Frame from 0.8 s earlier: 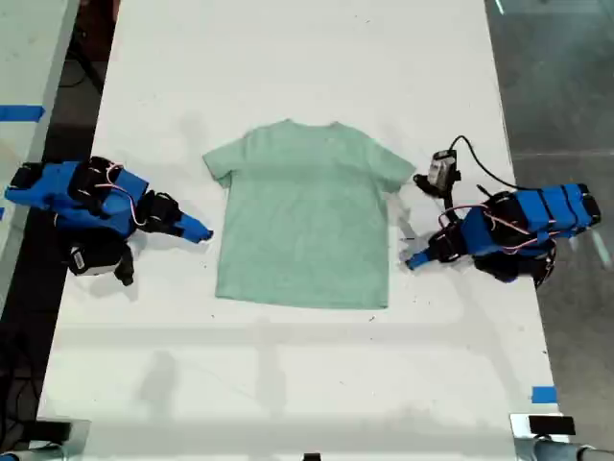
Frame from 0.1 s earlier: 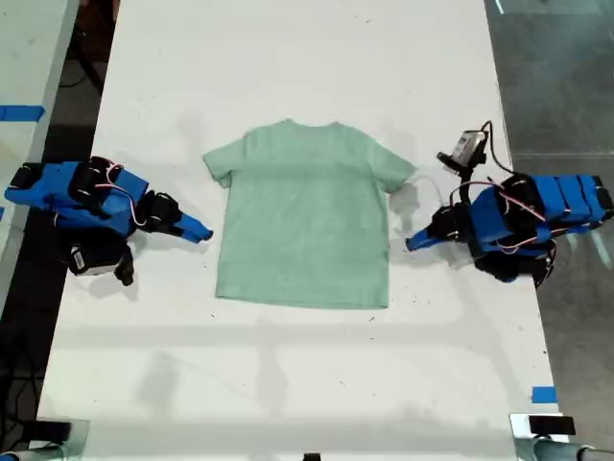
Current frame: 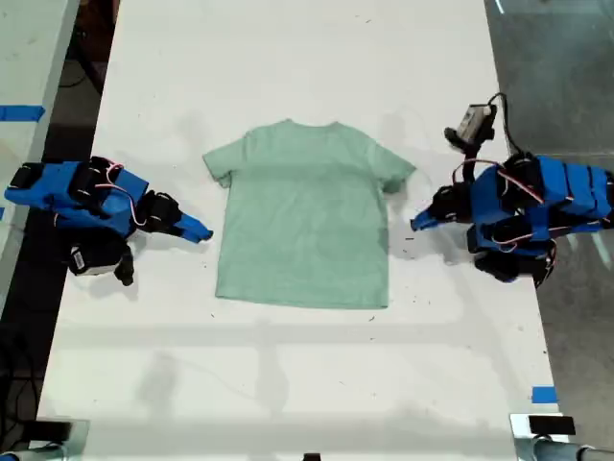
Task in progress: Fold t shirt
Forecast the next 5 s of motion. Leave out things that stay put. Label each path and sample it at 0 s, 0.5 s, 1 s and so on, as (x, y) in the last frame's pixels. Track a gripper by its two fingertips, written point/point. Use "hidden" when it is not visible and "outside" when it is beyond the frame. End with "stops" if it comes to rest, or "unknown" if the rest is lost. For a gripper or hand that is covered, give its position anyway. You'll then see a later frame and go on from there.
robot's right gripper: (417, 227)/(413, 226) (415, 145)/(400, 141) (425, 167)/(410, 163) (422, 167)/(420, 167) (409, 140)/(407, 139) (341, 165)/(339, 165) (331, 188)/(315, 189) (402, 158)/(399, 158) (407, 237)/(405, 237) stops

